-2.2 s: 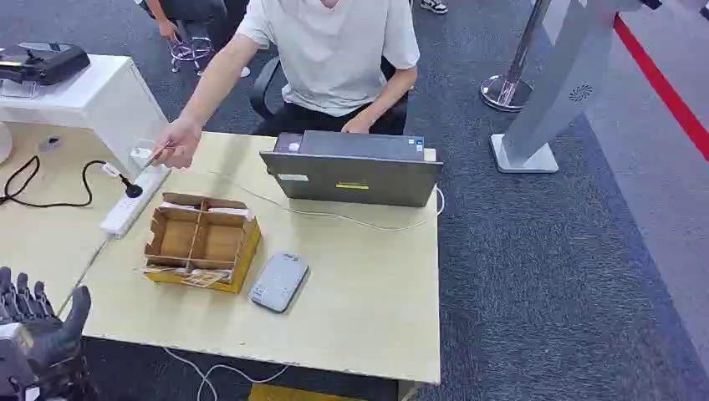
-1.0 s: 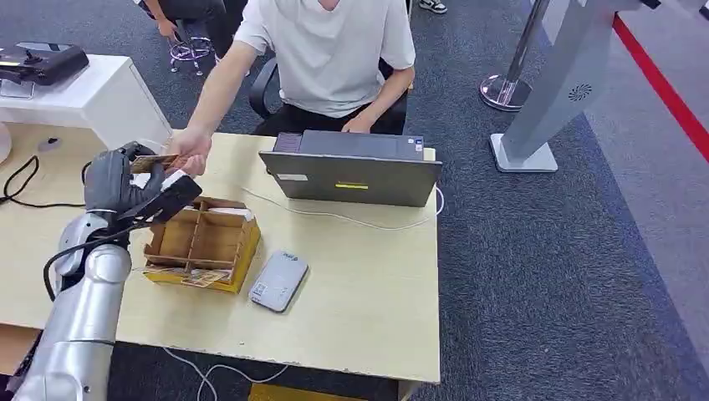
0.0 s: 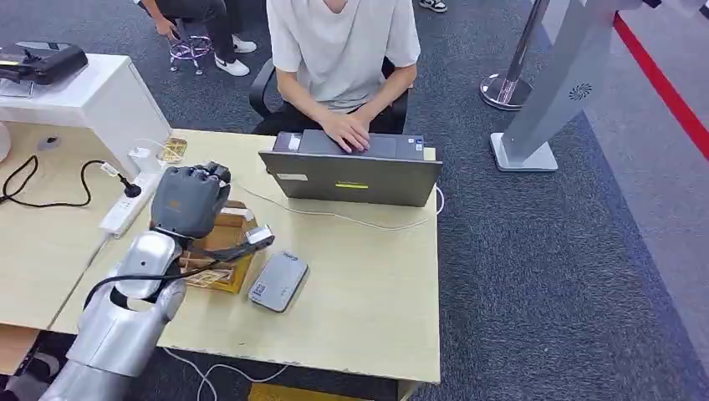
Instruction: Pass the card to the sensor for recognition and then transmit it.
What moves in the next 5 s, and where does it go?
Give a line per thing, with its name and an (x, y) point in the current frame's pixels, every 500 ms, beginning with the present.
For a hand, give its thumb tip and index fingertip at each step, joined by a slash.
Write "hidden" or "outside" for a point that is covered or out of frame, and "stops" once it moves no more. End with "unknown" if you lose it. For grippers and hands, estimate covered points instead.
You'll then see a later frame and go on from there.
gold card: hidden (269, 227) hidden hidden (234, 191) (193, 134) (195, 116) (221, 142) (225, 150) stops
robot hand: (225, 188)/(226, 172) (277, 245)/(283, 234) (283, 268)/(290, 257) (279, 268)/(285, 258) (254, 224)/(255, 212) (194, 141)/(191, 127) (171, 123)/(169, 83) (187, 156)/(185, 93) (220, 245)/(226, 183) (221, 293)/(231, 234) (202, 290)/(208, 230)
human hand on the left: (352, 135)/(368, 146) (354, 134)/(370, 145) (352, 134)/(368, 145) (352, 135)/(368, 147) (279, 138)/(285, 153) (194, 111)/(191, 125) (191, 108)/(188, 119) (222, 123)/(213, 133) (304, 131)/(308, 142) (352, 134)/(366, 146) (352, 134)/(366, 146)

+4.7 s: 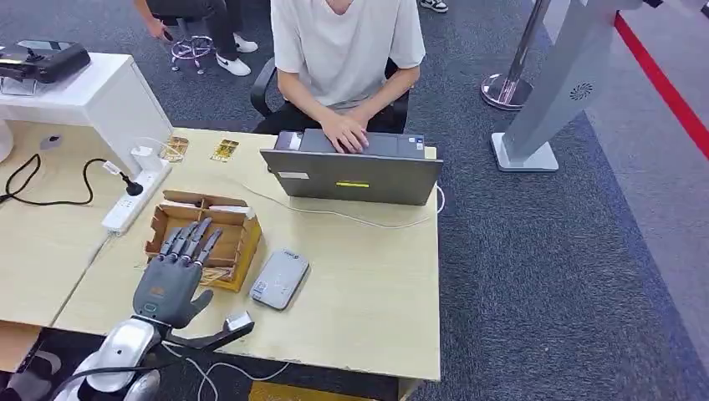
gold card: (205, 276) (205, 276) (205, 276) (205, 276) (205, 276) (206, 275) (208, 273) (211, 264) (216, 241) (186, 176) (173, 158)
robot hand: (211, 292)/(218, 233) (196, 289)/(201, 228) (192, 290)/(197, 230) (193, 292)/(198, 232) (196, 295)/(202, 234) (196, 288)/(201, 248) (194, 277)/(196, 265) (194, 271)/(193, 260) (197, 253)/(197, 241) (176, 185)/(175, 174) (164, 167)/(162, 155)
human hand on the left: (352, 134)/(367, 145) (351, 134)/(366, 146) (350, 133)/(364, 144) (349, 131)/(363, 141) (348, 130)/(362, 140) (348, 130)/(361, 140) (348, 130)/(361, 140) (348, 130)/(361, 140) (348, 130)/(360, 140) (314, 107)/(319, 116) (216, 133)/(221, 141)
human hand on the right: (340, 121)/(340, 132) (340, 121)/(340, 132) (342, 95)/(340, 106) (346, 51)/(335, 68) (395, 12)/(406, 19) (425, 1)/(455, 0) (423, 1)/(455, 0) (425, 1)/(457, 0) (428, 15)/(467, 3) (356, 96)/(364, 103) (336, 120)/(336, 131)

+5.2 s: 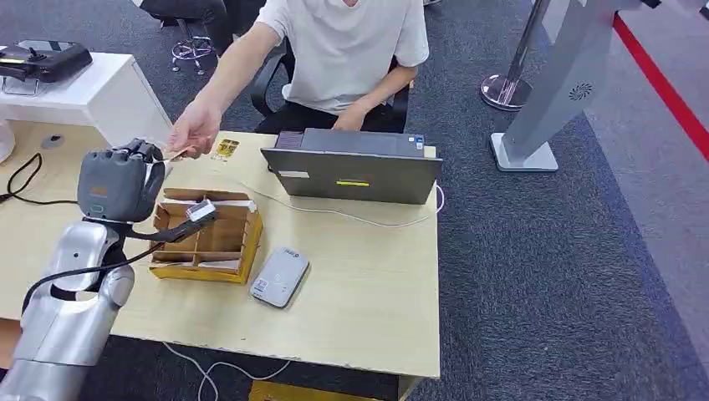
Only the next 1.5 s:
gold card: (171, 156) (173, 157) (197, 175) (211, 178)
robot hand: (161, 165)/(158, 153) (161, 179)/(155, 145) (165, 207)/(150, 143) outside
human hand on the left: (172, 150)/(177, 157) (173, 152)/(171, 163) (203, 179)/(180, 195) (212, 177)/(192, 184)

